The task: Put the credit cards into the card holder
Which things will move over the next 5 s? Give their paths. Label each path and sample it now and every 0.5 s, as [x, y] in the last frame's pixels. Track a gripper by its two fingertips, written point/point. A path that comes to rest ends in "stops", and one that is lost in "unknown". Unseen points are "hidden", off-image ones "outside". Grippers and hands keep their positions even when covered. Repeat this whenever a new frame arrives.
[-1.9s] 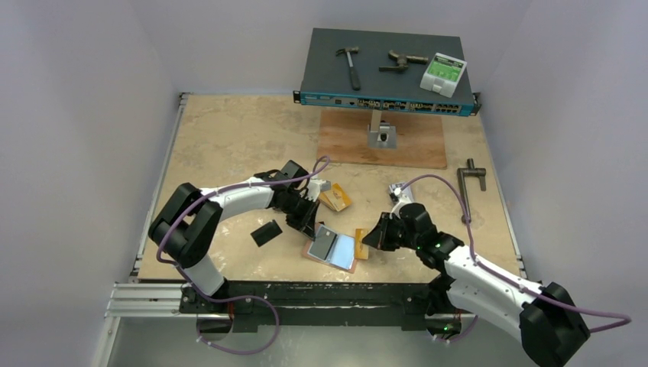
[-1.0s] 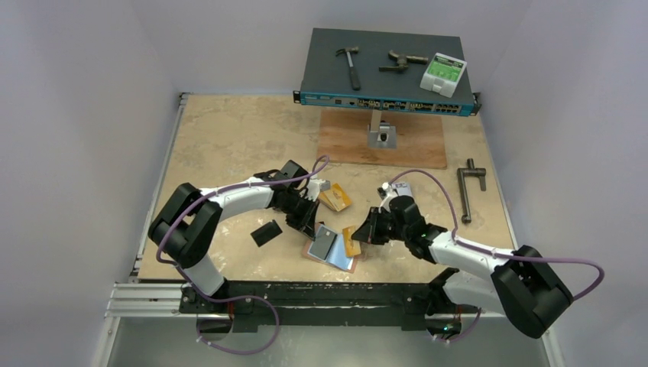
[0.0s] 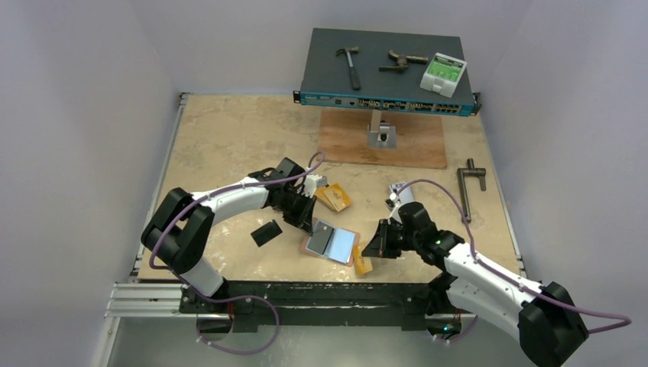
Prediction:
gold credit card: [361, 260] [360, 259] [358, 259] [355, 255] [345, 246] [343, 244] [343, 244] [345, 242] [348, 245] [353, 251] [357, 257]
robot's right gripper: [362, 253]/[363, 253] [360, 255]/[361, 255] [359, 254]/[360, 254] [356, 250]/[357, 250] [346, 240]/[347, 240] [340, 238]/[341, 238] [342, 229]/[343, 229] [343, 234]/[344, 234] [357, 240]/[358, 240] [365, 255]/[366, 256] [361, 253]/[362, 253]

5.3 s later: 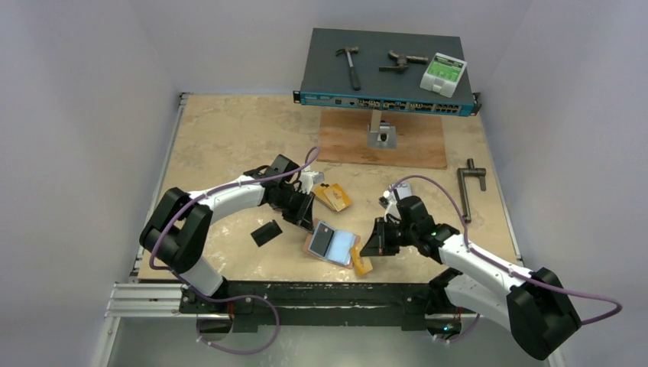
brown card holder with blue sleeves: [332, 244] [332, 245] [332, 245] [332, 246] [332, 249] [336, 257] [335, 256] [334, 255] [333, 254] stops
gold credit card: [360, 261] [352, 255] [344, 249] [337, 245] [338, 247] [339, 251] [343, 256] [346, 260] [348, 262] [347, 257] [343, 253]
robot's left gripper: [312, 230]/[314, 230] [312, 230]/[314, 231] [312, 230]/[314, 230] [314, 230]/[318, 231] [316, 230]/[321, 232] [318, 240]/[319, 240] [319, 238]/[319, 238] [318, 235]/[326, 239] stops
robot's right gripper: [360, 253]/[361, 253] [355, 246]/[356, 246] [348, 239]/[349, 239] [336, 238]/[337, 238] [337, 241]/[338, 241] [338, 245]/[339, 245] [346, 248]/[347, 248] [348, 256]/[349, 256] [347, 253]/[348, 253] [345, 247]/[346, 247] [342, 246]/[343, 246]

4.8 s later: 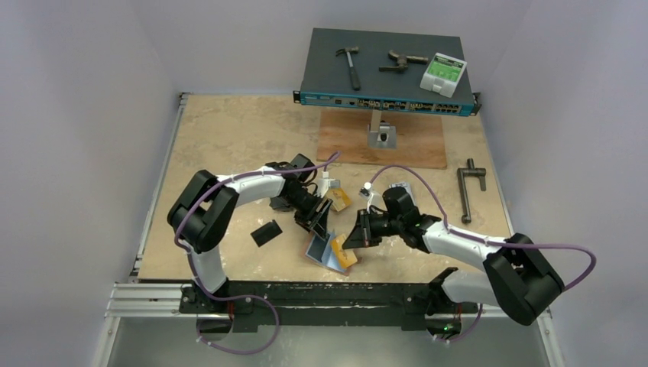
brown card holder with blue sleeves: [329, 252] [328, 250] [330, 256] [334, 237] [339, 210] [342, 168] [344, 154] [345, 151] stops
gold credit card: [344, 252] [340, 254] [339, 251] [340, 230] [345, 201] [357, 158] [357, 148] [356, 147] [356, 146] [349, 151] [347, 153]
robot's left gripper: [319, 236]/[327, 239] [318, 230]/[325, 233] [321, 239]/[326, 241] [321, 243]/[322, 244] [329, 174]/[329, 175] [327, 146]/[327, 148] [319, 146]/[319, 147] [320, 142]/[320, 143] stops
robot's right gripper: [343, 246]/[344, 245] [339, 247]/[340, 247] [337, 245]/[338, 245] [338, 245]/[338, 245] [352, 184]/[353, 183] [363, 142]/[364, 140] [377, 144]/[377, 142] [360, 143]/[360, 141] [363, 139]/[363, 137] [354, 147]/[354, 146] [350, 148]/[350, 147]

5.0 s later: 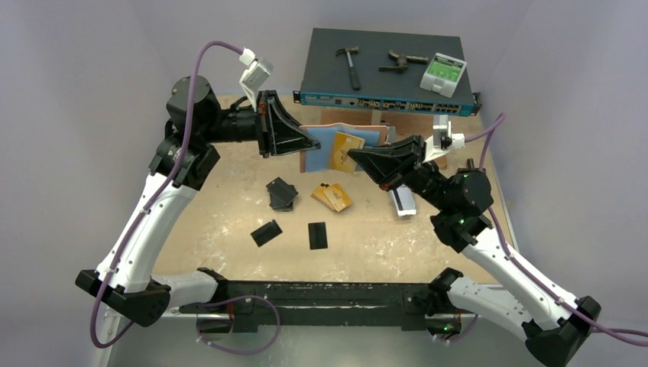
brown card holder with blue sleeves: [344, 148] [342, 150] [339, 152] [326, 156] [326, 161] [322, 188] [319, 196] [320, 214] [326, 240] [325, 251] [321, 255]
gold credit card: [346, 153] [338, 154] [329, 156] [316, 159] [317, 165] [317, 187] [311, 193] [312, 210] [320, 237] [320, 249] [315, 253]
robot's left gripper: [319, 141]/[319, 142] [319, 143]/[319, 144] [318, 145]/[318, 146] [315, 145]/[315, 147] [316, 146]/[316, 147] [317, 168]/[317, 169] [314, 183]/[317, 186] [291, 204]/[305, 218] [293, 209]/[301, 236] [317, 218]/[320, 246] [326, 221]/[327, 250]
robot's right gripper: [349, 149]/[349, 147] [344, 150]/[345, 148] [332, 153]/[332, 151] [317, 157]/[318, 155] [322, 172]/[329, 154] [343, 180]/[363, 167] [340, 198]/[341, 198] [340, 224]/[341, 223] [350, 242]/[351, 241] [346, 250]/[348, 250] [342, 251]/[343, 251]

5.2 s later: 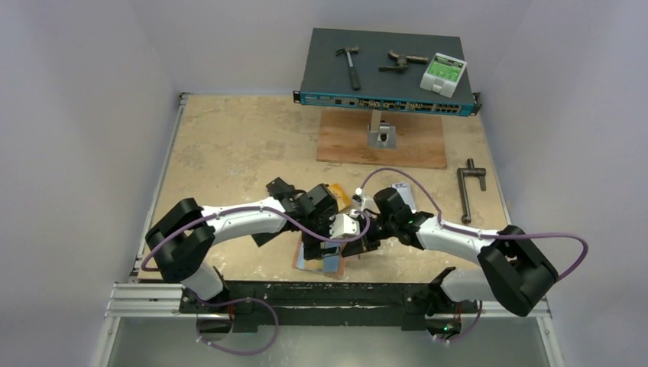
robot's left gripper: [322, 229]/[322, 258] [330, 223]/[330, 253] [332, 223]/[328, 253] [326, 218]/[321, 249] [322, 207]/[321, 239] [318, 168]/[327, 201] [322, 156]/[334, 188] [340, 158]/[352, 184] [346, 169]/[356, 193] [344, 163]/[354, 190] [344, 163]/[354, 190]
robot's right gripper: [342, 254]/[344, 254] [343, 258]/[345, 258] [346, 255]/[347, 255] [349, 251]/[350, 251] [348, 251]/[352, 250] [345, 232]/[367, 230] [362, 199]/[387, 202] [391, 170]/[418, 180] [402, 178]/[427, 193] [396, 178]/[417, 195] [387, 187]/[407, 203]

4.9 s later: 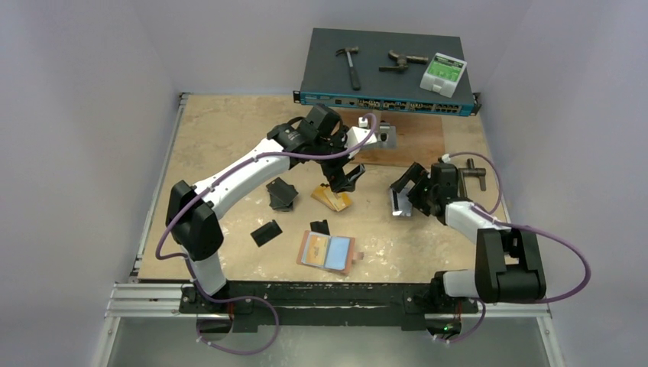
silver credit card with black stripe: [401, 201] [384, 196] stops
robot's left gripper: [345, 162]/[354, 189] [340, 167]/[350, 194] [345, 164]/[354, 190] [359, 158]/[368, 184] [361, 159]/[370, 185] [360, 159]/[369, 185] [358, 163]/[367, 188] [358, 163]/[367, 188] [357, 165]/[366, 190] [354, 164]/[364, 188] [341, 164]/[355, 177]
robot's right gripper: [391, 186]/[411, 202] [374, 187]/[395, 201] [386, 190]/[407, 206] [388, 189]/[405, 203] [390, 189]/[403, 198] [396, 193]/[407, 201] [387, 195]/[396, 202] [391, 199]/[397, 204] [396, 199]/[398, 201] [396, 195]/[397, 196] [381, 184]/[382, 185]

